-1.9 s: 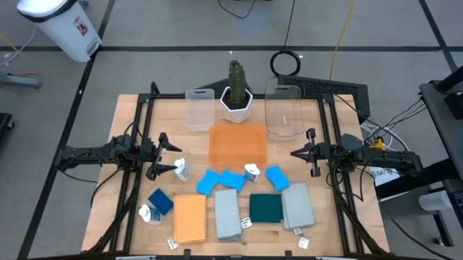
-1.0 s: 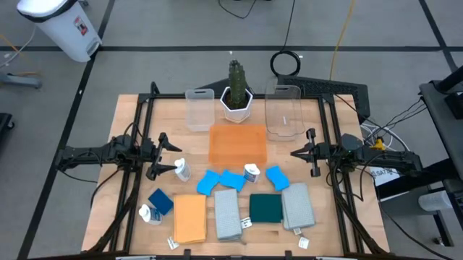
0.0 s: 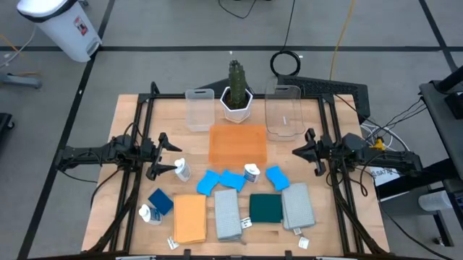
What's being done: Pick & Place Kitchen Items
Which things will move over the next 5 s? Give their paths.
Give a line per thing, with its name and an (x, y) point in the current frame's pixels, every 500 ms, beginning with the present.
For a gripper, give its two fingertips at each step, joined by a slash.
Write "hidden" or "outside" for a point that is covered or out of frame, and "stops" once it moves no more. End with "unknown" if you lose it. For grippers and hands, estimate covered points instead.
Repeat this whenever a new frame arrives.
light blue sponge: (277, 178) (277, 178) (277, 178) (277, 178) (277, 178) (277, 178) (278, 175) (278, 171) (278, 168) (282, 167) (289, 169)
robot's right gripper: (290, 155)/(290, 155) (289, 151)/(289, 151) (297, 158)/(297, 158) (302, 192)/(302, 192) (276, 218)/(269, 203) (277, 195)/(275, 183) (281, 188)/(278, 177) (282, 181)/(281, 174) (277, 176)/(279, 169) (281, 180)/(287, 168) (294, 175)/(299, 165)

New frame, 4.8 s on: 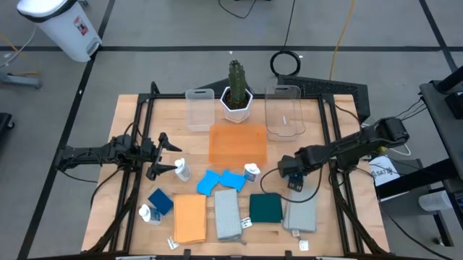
light blue sponge: (289, 168) (289, 170) (284, 170) (283, 172) (282, 163) (280, 151) (277, 136) (271, 130) (263, 127) (256, 130) (257, 123)
robot's left gripper: (182, 152)/(177, 168) (182, 152)/(177, 168) (182, 152)/(177, 168) (182, 152)/(177, 168) (182, 152)/(177, 168) (182, 152)/(177, 168) (177, 144)/(175, 163) (173, 139)/(168, 156) (173, 121)/(175, 133) (204, 116)/(210, 129) (246, 114)/(253, 132)
robot's right gripper: (295, 178)/(299, 167) (290, 171)/(297, 163) (285, 175)/(290, 167) (287, 171)/(287, 171) (282, 163)/(282, 163) (279, 150)/(279, 150) (278, 133)/(278, 133) (269, 129)/(269, 129) (263, 125)/(263, 125) (254, 129)/(254, 129) (258, 121)/(258, 121)

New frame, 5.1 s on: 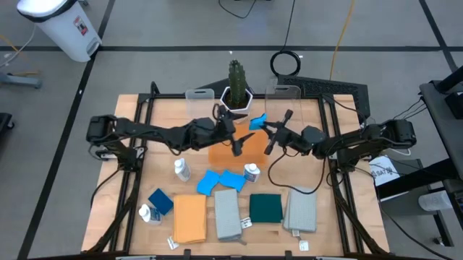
light blue sponge: (258, 122) (255, 128) (251, 126) (216, 109) (199, 108) (200, 110) (199, 112) (201, 117) stops
robot's left gripper: (248, 114)/(254, 132) (252, 117)/(256, 129) (247, 117)/(247, 118) (212, 104)/(212, 104) (195, 104)/(195, 104) (199, 107)/(199, 107) (192, 101)/(197, 105) (188, 97)/(195, 102) (193, 101)/(199, 108) (204, 117)/(207, 129) (212, 148)/(210, 167)

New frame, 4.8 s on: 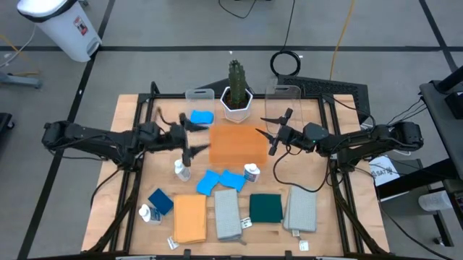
dark blue sponge: (161, 201) (161, 201) (161, 201) (161, 201) (161, 201) hidden (169, 186) (169, 185) (169, 185) (169, 183) (170, 179)
white bottle with blue label: (182, 170) (182, 170) (182, 170) (182, 170) (182, 170) (186, 168) (197, 165) stops
robot's left gripper: (210, 129)/(211, 146) (195, 165)/(192, 184) (166, 169)/(169, 181) (152, 184)/(162, 190) (159, 197)/(168, 205) (172, 178)/(178, 188) (164, 174)/(170, 181) (163, 172)/(168, 179) (166, 174)/(170, 181) (166, 175)/(166, 175) (167, 171)/(167, 171)

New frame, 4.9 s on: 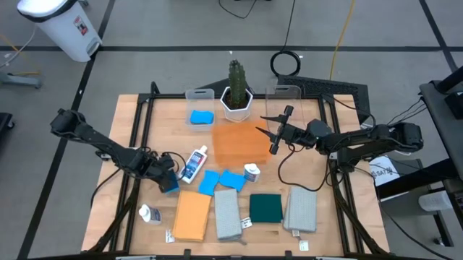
dark blue sponge: (169, 182) (174, 168) (186, 134) (195, 111) (200, 108) (200, 111) (200, 110) stops
robot's left gripper: (166, 172)/(166, 172) (171, 160)/(171, 160) (179, 126)/(179, 126) (194, 97)/(194, 97) (198, 100)/(198, 101) (201, 104)/(201, 105) (198, 95)/(201, 102) (201, 92)/(209, 102) (200, 103)/(205, 112) (200, 115)/(205, 124) (204, 120)/(208, 128)
robot's right gripper: (257, 126)/(260, 118) (257, 126)/(260, 118) (257, 126)/(260, 117) (257, 126)/(260, 118) (256, 127)/(259, 119) (256, 127)/(259, 119) (256, 127)/(259, 119) (256, 127)/(259, 119) (256, 128)/(259, 120) (255, 130)/(258, 122) (255, 158)/(255, 150)

